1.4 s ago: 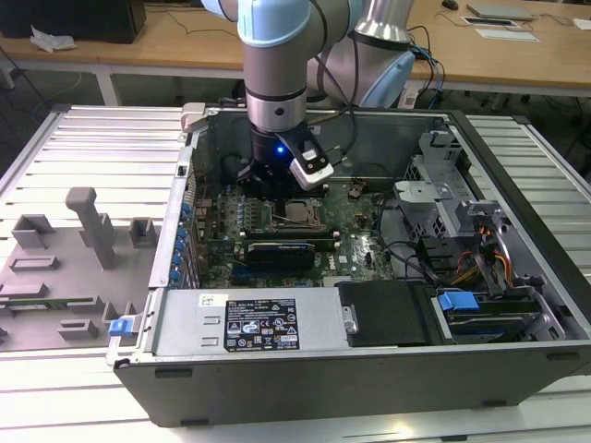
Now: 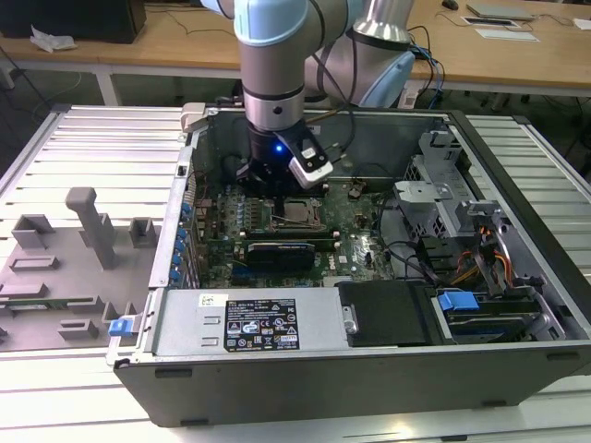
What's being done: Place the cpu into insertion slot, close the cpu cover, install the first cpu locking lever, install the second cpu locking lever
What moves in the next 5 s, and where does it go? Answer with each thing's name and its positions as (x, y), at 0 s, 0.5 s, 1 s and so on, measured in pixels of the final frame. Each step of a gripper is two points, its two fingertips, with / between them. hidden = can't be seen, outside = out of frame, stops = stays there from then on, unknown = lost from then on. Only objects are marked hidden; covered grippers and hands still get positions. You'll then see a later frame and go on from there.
gripper: (280, 212)/(280, 213) (279, 213)/(279, 213) (282, 213)/(281, 213) (282, 211)/(282, 211) (283, 208)/(282, 208) (288, 208)/(288, 208) (296, 208)/(296, 208) (297, 204)/(297, 205) (298, 198)/(298, 198) stops

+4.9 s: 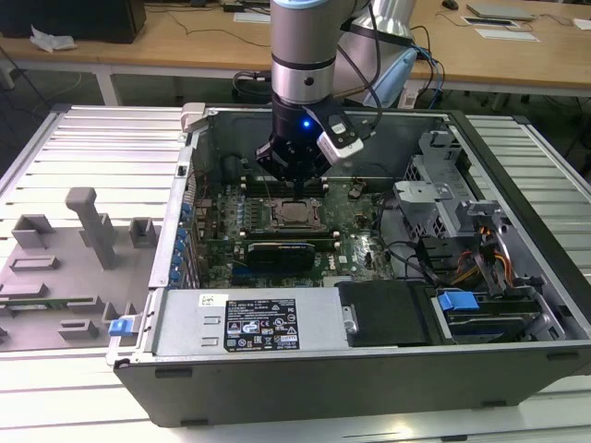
gripper: (298, 197)/(298, 197) (298, 197)/(298, 197) (299, 195)/(298, 195) (298, 193)/(298, 193) (286, 193)/(285, 193) (273, 193)/(272, 193) (263, 188)/(263, 188) (256, 183)/(255, 183) (255, 174)/(254, 174) (261, 174)/(260, 174) (275, 175)/(275, 175)

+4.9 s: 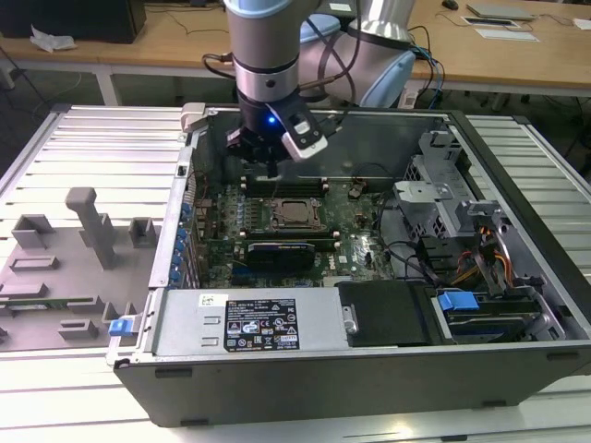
thin metal cpu locking lever: (276, 186) (283, 188) (290, 191) stops
gripper: (273, 175)/(273, 175) (280, 175)/(280, 175) (282, 177)/(281, 177) (287, 178)/(287, 178) (292, 179)/(292, 179) (293, 185)/(293, 185) (295, 190)/(295, 190) (298, 190)/(298, 190) (299, 188)/(299, 188) stops

